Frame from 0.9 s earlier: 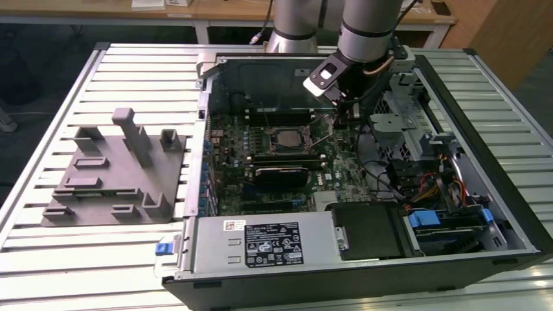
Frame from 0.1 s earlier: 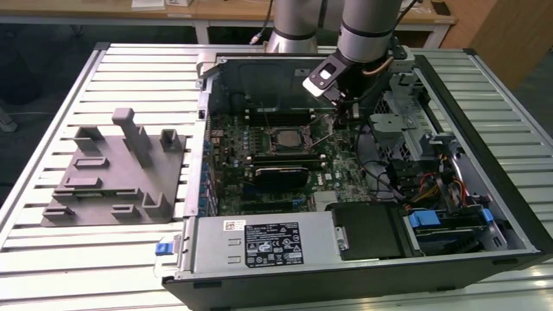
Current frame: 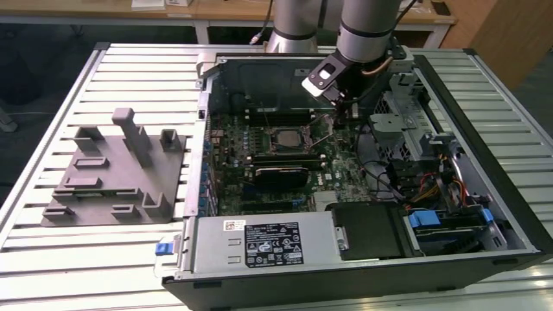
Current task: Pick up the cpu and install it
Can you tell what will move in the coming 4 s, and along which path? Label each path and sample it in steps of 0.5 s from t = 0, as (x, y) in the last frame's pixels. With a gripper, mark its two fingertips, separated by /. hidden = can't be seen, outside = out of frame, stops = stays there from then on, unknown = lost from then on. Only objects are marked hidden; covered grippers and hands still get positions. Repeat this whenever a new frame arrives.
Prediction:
metal CPU socket retention frame: (318, 131) (315, 129) (312, 128) (307, 128) (296, 134) (288, 138) stops
gripper: (337, 131)/(337, 131) (331, 131)/(331, 131) (323, 131)/(323, 131) (315, 131)/(315, 131) (308, 131)/(308, 131) (308, 131)/(308, 131) (308, 132)/(308, 131) (304, 132)/(304, 132) (300, 134)/(300, 134)

